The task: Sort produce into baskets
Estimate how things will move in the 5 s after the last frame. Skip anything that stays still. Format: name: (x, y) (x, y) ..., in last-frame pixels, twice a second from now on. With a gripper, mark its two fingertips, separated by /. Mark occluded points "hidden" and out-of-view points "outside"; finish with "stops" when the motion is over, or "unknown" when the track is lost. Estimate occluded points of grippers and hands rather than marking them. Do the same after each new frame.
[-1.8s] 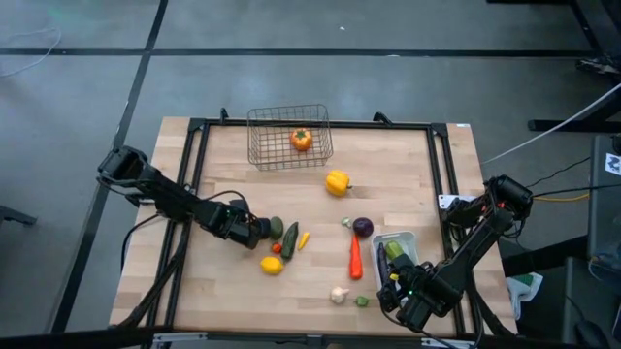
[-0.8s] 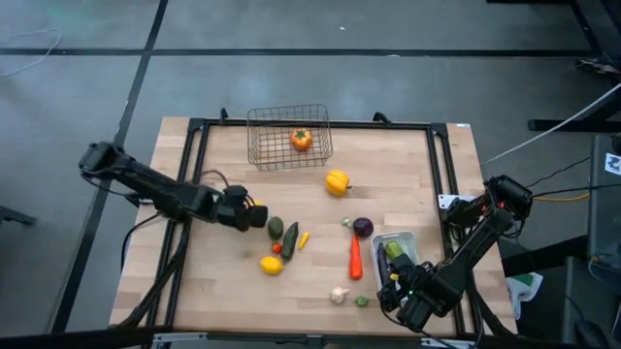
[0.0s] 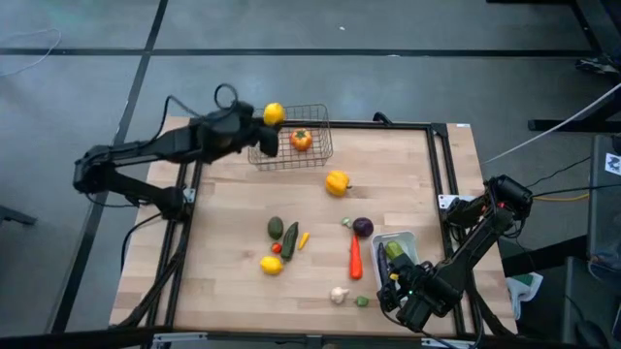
yellow lemon: (274, 114) (287, 114) (288, 126) (288, 135) (288, 136) (288, 137) (288, 138) (287, 138) (284, 140) (277, 144) (277, 145)
robot's left gripper: (274, 118)/(283, 123) (285, 121)/(293, 126) (281, 139)/(290, 144) (280, 139)/(287, 146) (280, 139)/(287, 147) (280, 139)/(287, 147) (280, 139)/(286, 147) (280, 140)/(286, 148) (278, 139)/(286, 149) (279, 137)/(287, 149) (284, 130)/(294, 142)

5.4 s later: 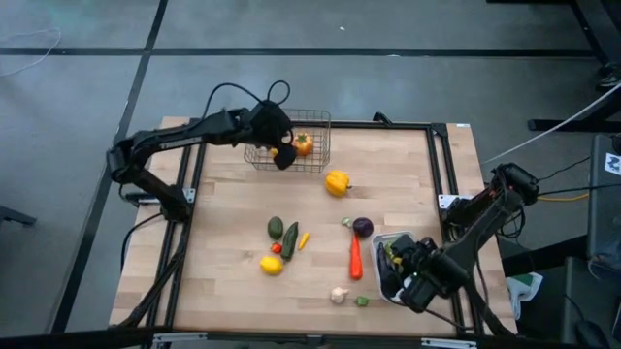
robot's left gripper: (289, 137)/(297, 150) (286, 158)/(292, 173) (280, 181)/(284, 198) (281, 187)/(283, 204) stops
robot's right gripper: (385, 267)/(401, 255) (379, 256)/(394, 242) (378, 254)/(393, 240) (377, 252)/(391, 237) (376, 253)/(390, 238) (375, 257)/(391, 238) (368, 260)/(383, 241) (346, 229)/(363, 212) (337, 190)/(350, 172) (337, 188)/(347, 169) (333, 190)/(343, 172)

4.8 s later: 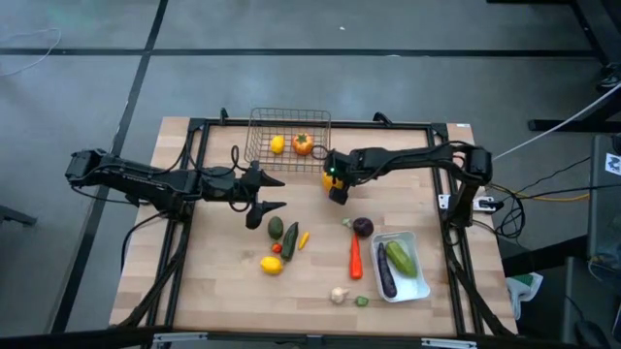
yellow bell pepper: (334, 180) (332, 179) (331, 178) (339, 181) (353, 206) (372, 236) (388, 249) stops
robot's right gripper: (334, 190)/(344, 171) (327, 187)/(338, 170) (327, 184)/(335, 172) (339, 186)/(348, 173) (349, 212)/(357, 196) (375, 248)/(382, 231) (391, 260)/(397, 241) stops

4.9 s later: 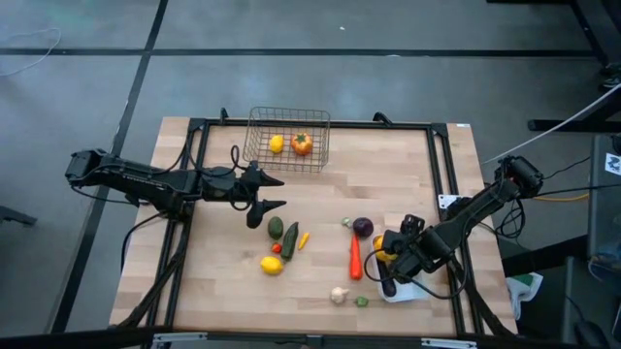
dark green avocado: (276, 228) (276, 228) (276, 228) (276, 228) (276, 228) (276, 228) (275, 227) hidden hidden hidden (285, 133)
robot's left gripper: (285, 185)/(286, 203) (284, 186)/(286, 203) (270, 188)/(277, 201) (256, 198)/(269, 202) (258, 217)/(273, 218) (265, 226)/(281, 226) (266, 227)/(282, 229) (269, 226)/(279, 229) (273, 212)/(284, 216) (291, 157)/(298, 161) (284, 130)/(292, 138)
robot's right gripper: (392, 260)/(399, 237) (392, 260)/(399, 236) (390, 259)/(397, 235) (381, 252)/(388, 227) (375, 254)/(383, 229) (367, 259)/(375, 234) (365, 258)/(373, 232) (365, 258)/(373, 232) (365, 258)/(373, 232) (363, 259)/(372, 233) (360, 256)/(369, 231)

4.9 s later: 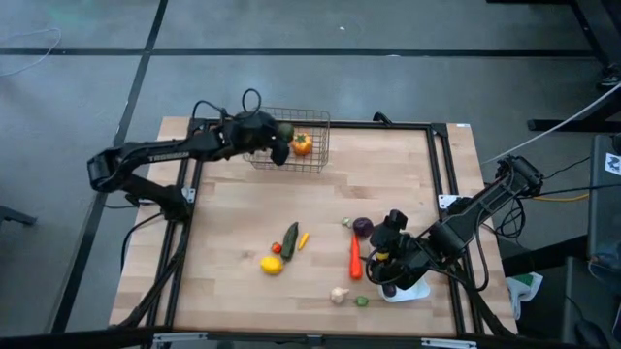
robot's left gripper: (285, 131)/(293, 139) (283, 134)/(291, 143) (286, 132)/(293, 141) (288, 129)/(295, 138) (287, 129)/(295, 139) (288, 129)/(296, 138) (287, 130)/(295, 140) (285, 130)/(296, 143) (290, 132)/(301, 145) (294, 135)/(305, 148) (305, 157)/(310, 173)
robot's right gripper: (360, 257)/(369, 232) (358, 257)/(368, 231) (357, 255)/(366, 230) (357, 255)/(366, 230) (357, 255)/(366, 230) (357, 255)/(366, 230) (357, 255)/(366, 230) (356, 255)/(366, 230) (355, 240)/(367, 216) (356, 217)/(371, 197) (366, 222)/(376, 199)

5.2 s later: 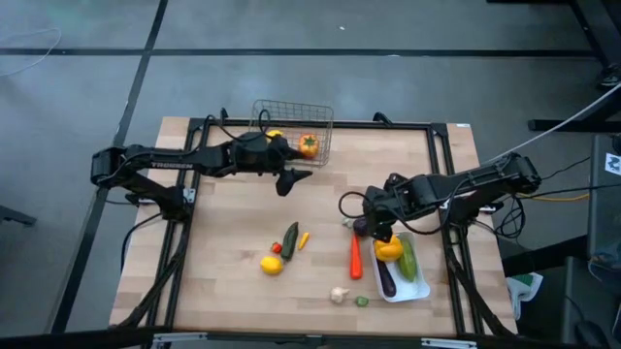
robot's left gripper: (307, 157)/(312, 174) (309, 169)/(313, 186) (307, 177)/(309, 195) stops
robot's right gripper: (372, 221)/(382, 198) (368, 216)/(376, 192) (362, 223)/(370, 199) (366, 226)/(374, 203) (364, 227)/(372, 206) (359, 227)/(368, 206) (361, 233)/(369, 213) (358, 233)/(366, 212) (360, 228)/(365, 216) (356, 227)/(361, 214) (353, 241)/(357, 226)

